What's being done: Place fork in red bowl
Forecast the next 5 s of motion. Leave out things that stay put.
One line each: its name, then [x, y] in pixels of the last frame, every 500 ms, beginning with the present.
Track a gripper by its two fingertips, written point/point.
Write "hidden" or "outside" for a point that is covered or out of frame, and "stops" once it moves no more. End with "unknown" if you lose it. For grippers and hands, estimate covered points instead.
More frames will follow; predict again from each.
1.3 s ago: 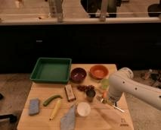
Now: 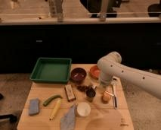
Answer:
metal fork: [104, 91] [103, 90] [102, 89] [99, 84] [98, 80] [98, 78] [98, 78] [99, 76] [98, 73] [98, 70] [99, 68]
robot's right gripper: [101, 89]/[102, 88] [102, 89]/[102, 88] [101, 89]/[102, 88] [98, 82]/[98, 81] [96, 78]/[96, 77] [97, 77]/[97, 76] [97, 75]/[97, 75] [97, 74]/[98, 73] [97, 74]/[98, 73] [97, 69]/[97, 68] [99, 68]/[100, 68]

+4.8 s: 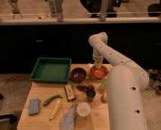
metal fork: [98, 68] [101, 69] [102, 69] [103, 70] stops
robot's right gripper: [98, 68]/[99, 67] [101, 69]/[101, 68] [102, 70]/[102, 70] [102, 70]/[103, 70] [102, 71]/[103, 70] [102, 71]/[103, 70] [102, 71]/[103, 70] [102, 71]/[103, 70] [102, 71]/[103, 70] [102, 71]/[103, 70] [101, 72]/[104, 69]

